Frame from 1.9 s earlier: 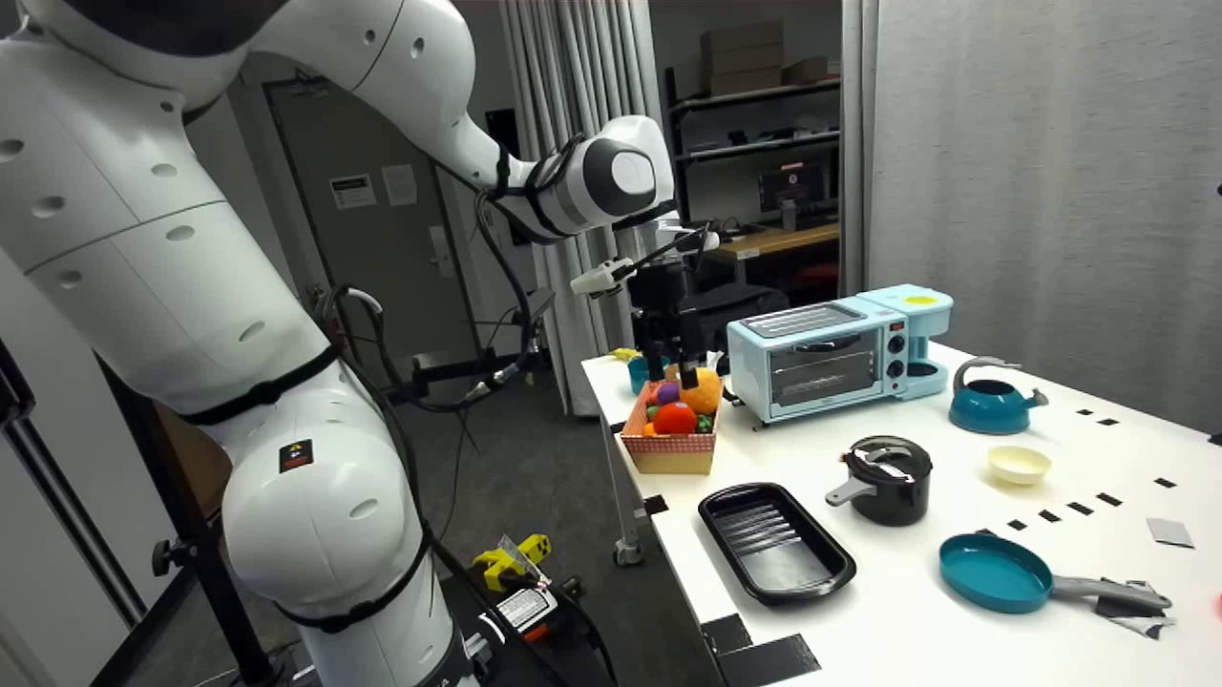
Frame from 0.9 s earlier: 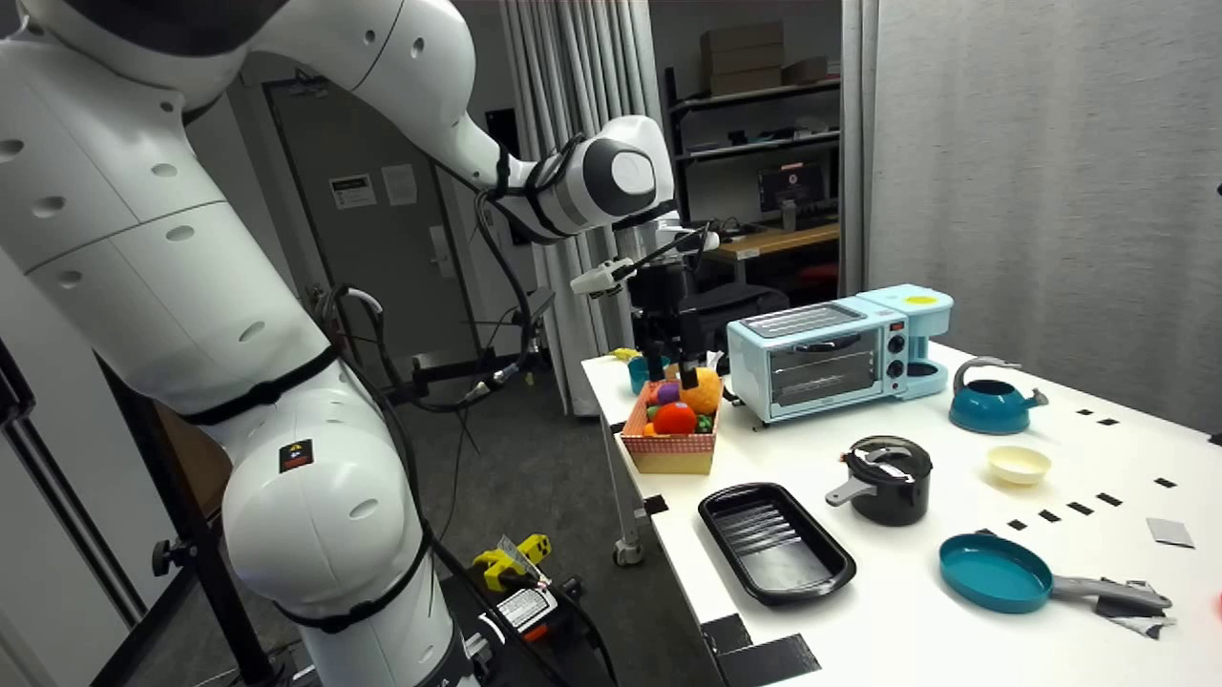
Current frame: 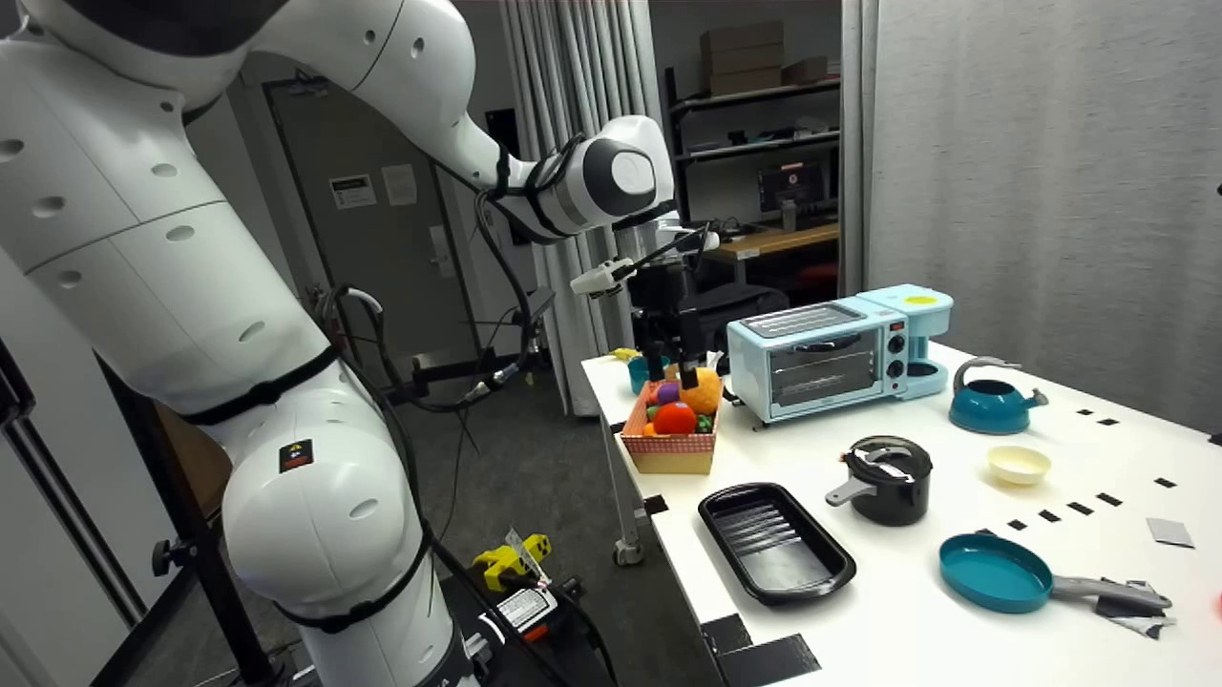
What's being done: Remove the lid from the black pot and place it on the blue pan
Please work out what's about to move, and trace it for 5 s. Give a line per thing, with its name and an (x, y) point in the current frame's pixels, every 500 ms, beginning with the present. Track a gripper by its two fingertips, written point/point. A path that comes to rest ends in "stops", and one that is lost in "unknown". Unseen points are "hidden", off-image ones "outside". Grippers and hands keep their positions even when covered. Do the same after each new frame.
gripper: (692, 385)/(661, 379) (692, 385)/(661, 379) (694, 386)/(663, 379) (749, 402)/(713, 390) (777, 414)/(735, 398) (773, 415)/(732, 399) (774, 421)/(734, 403) (805, 449)/(769, 428) (855, 457)/(821, 433) (885, 457)/(856, 429) (904, 462)/(880, 432)

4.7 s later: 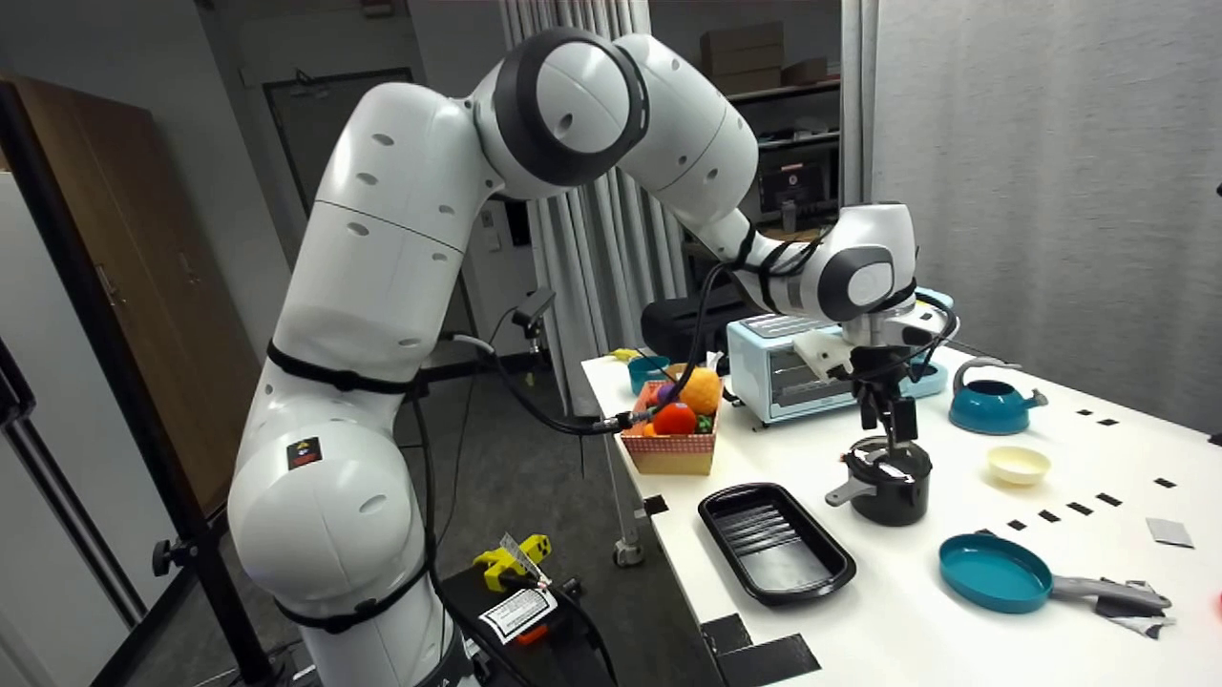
glass pot lid: (890, 458) (890, 458) (898, 460) (908, 462) (919, 463) (958, 480) (967, 526) (995, 559) (989, 550) (982, 546) (989, 553)
gripper: (898, 458)/(871, 429) (900, 462)/(878, 433) (896, 461)/(881, 440) (902, 454)/(899, 450) (918, 457)/(914, 453) (963, 474)/(959, 469) (966, 521)/(963, 515) (997, 557)/(994, 550) (991, 546)/(988, 540) (982, 540)/(980, 534) (988, 549)/(985, 544)

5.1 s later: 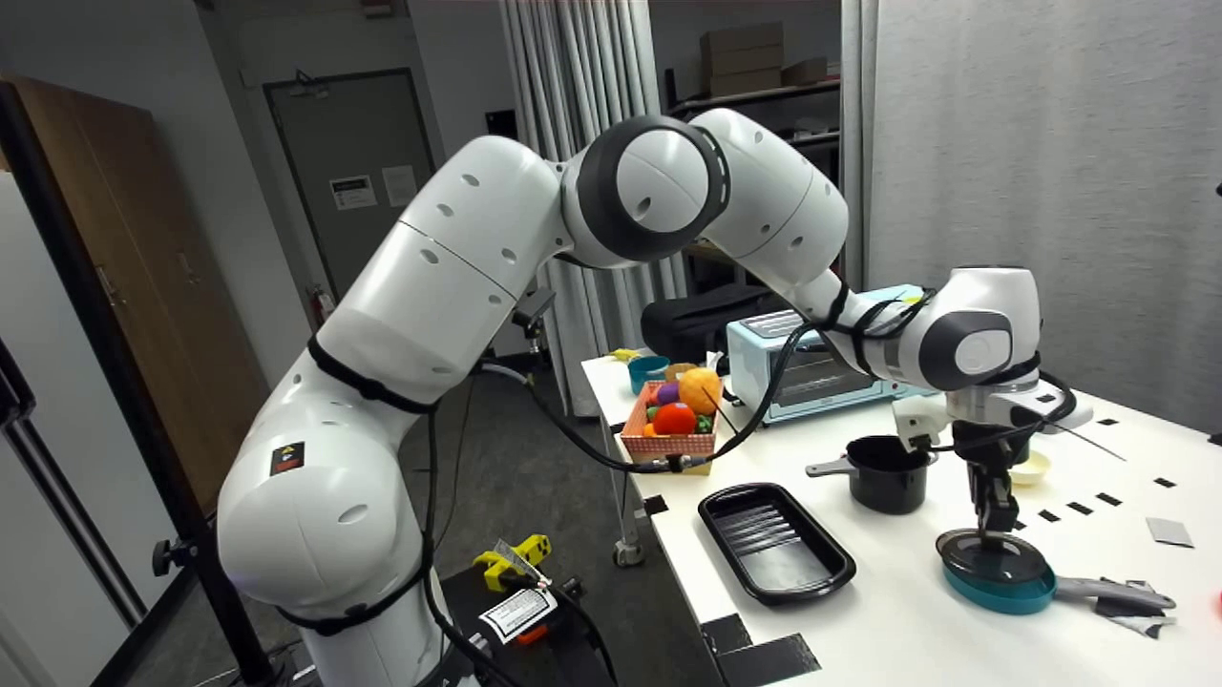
gripper: (992, 551)/(989, 545) (1001, 556)/(999, 550) (997, 546)/(996, 540) (996, 552)/(995, 546) (994, 563)/(994, 557) (996, 566)/(995, 557) (996, 573)/(993, 542) (998, 561)/(993, 520) (994, 495)/(986, 454) (979, 444)/(963, 405) (962, 430)/(941, 389)

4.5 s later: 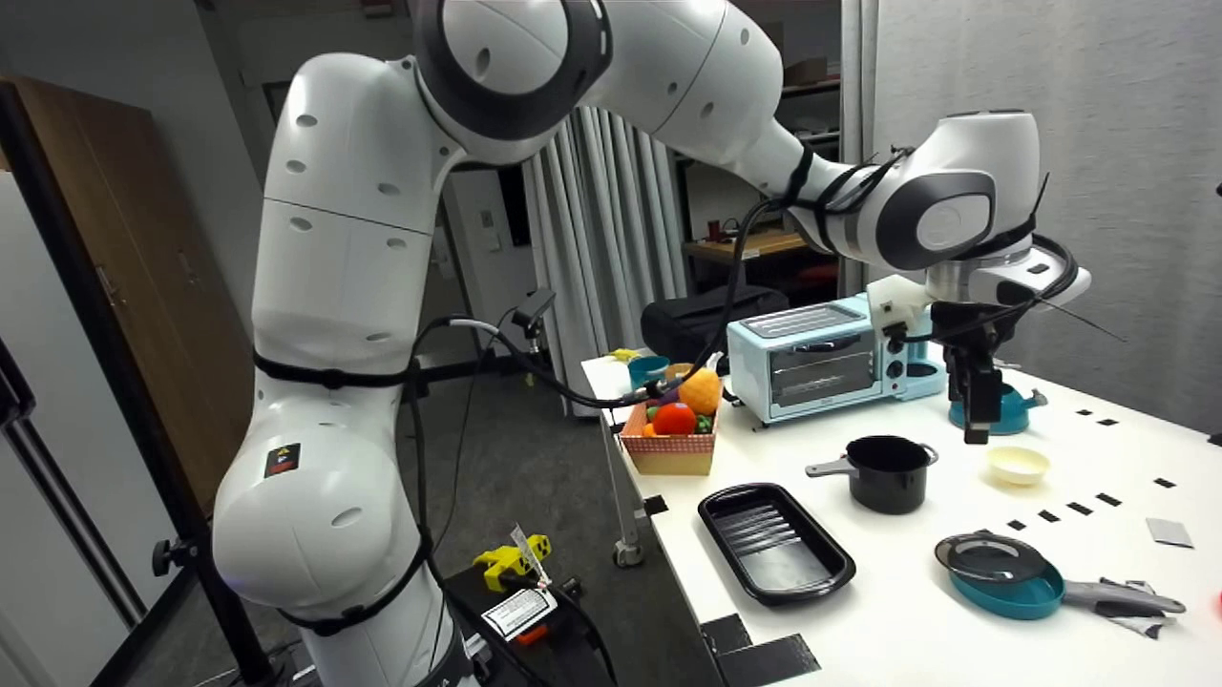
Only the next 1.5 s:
gripper: (977, 443)/(961, 403) (961, 430)/(940, 389) stops

